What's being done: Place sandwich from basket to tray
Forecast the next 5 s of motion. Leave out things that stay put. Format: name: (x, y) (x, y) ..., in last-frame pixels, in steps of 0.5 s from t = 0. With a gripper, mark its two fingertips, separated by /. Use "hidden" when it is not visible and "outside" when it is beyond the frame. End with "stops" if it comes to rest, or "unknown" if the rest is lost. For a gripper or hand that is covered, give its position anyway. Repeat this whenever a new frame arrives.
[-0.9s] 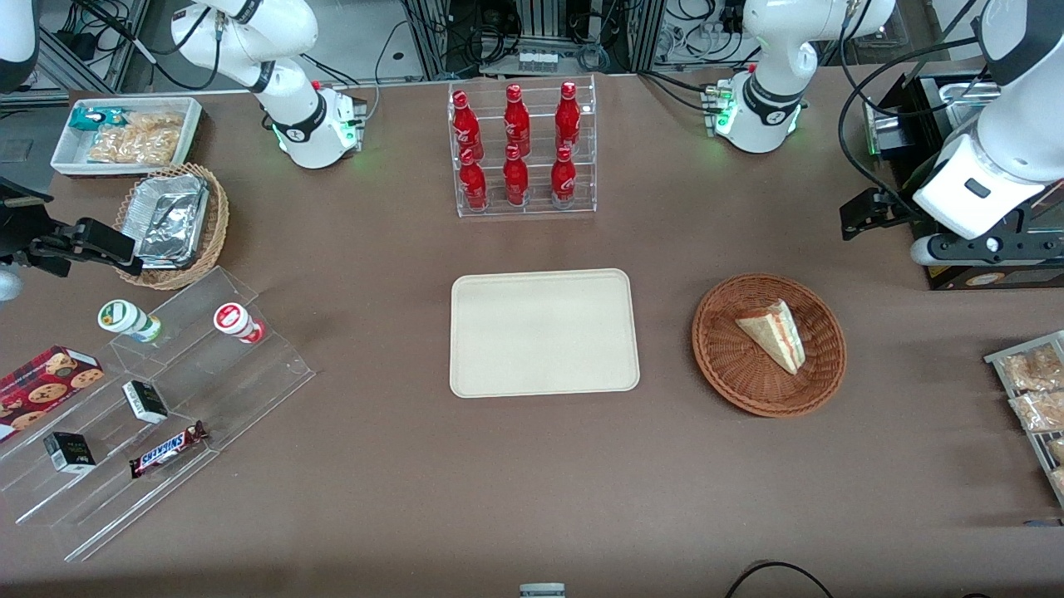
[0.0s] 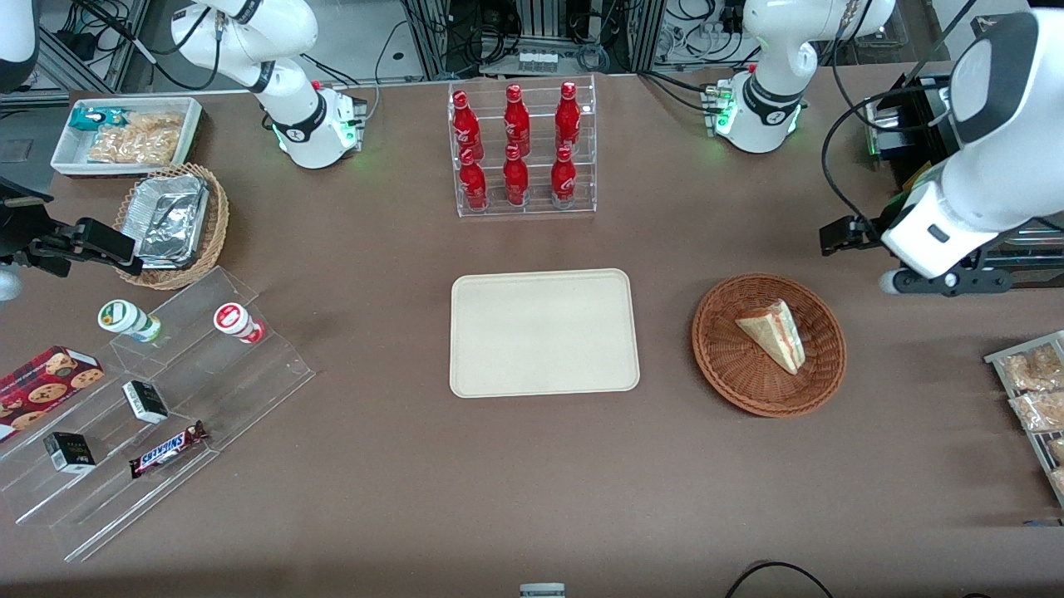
triangular wrapped sandwich: (773, 334) (773, 334) (773, 334) (773, 335) (773, 335) (774, 336) (775, 337) (776, 329) (717, 341) (643, 343) (580, 339)
gripper: (826, 250)/(888, 249) (798, 270)/(854, 269) (777, 294)/(827, 292) (772, 309)/(815, 294) (773, 323)/(801, 293) (767, 331)/(789, 298) (762, 328)/(778, 304) (774, 319)/(779, 313) (720, 308)/(728, 305) (641, 316)/(648, 314) (577, 307)/(583, 305)

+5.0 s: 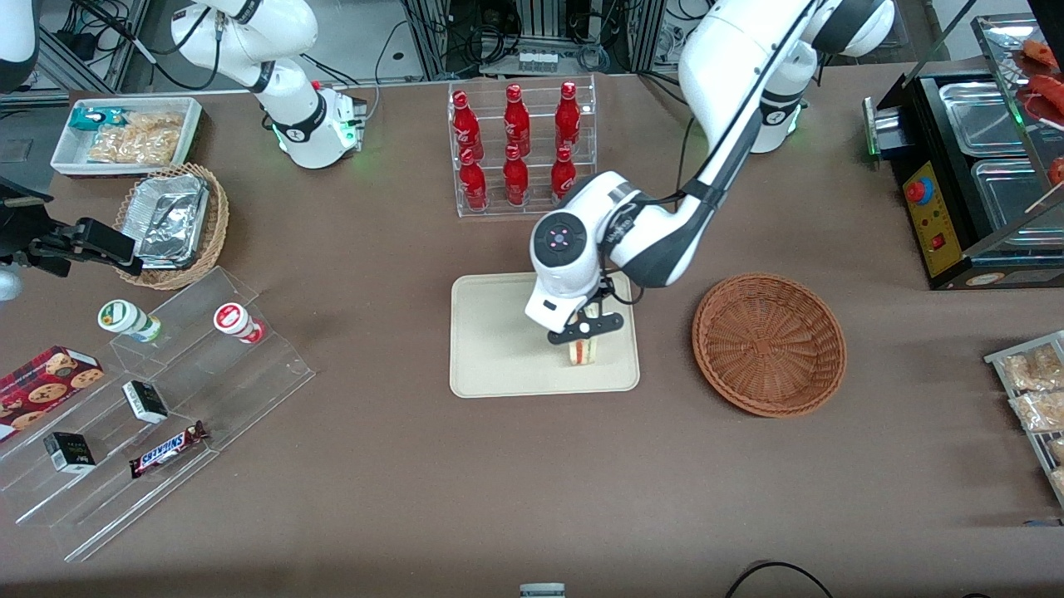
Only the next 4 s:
triangular wrapped sandwich: (580, 339) (560, 334) (550, 334) (546, 332) stops
gripper: (577, 307)/(583, 305) (553, 301)/(560, 299) (545, 303)/(551, 302) (535, 309)/(547, 305) (513, 317)/(554, 304) (579, 305)/(627, 286) (673, 311)/(724, 290) (741, 300)/(796, 282) (791, 257)/(850, 251)

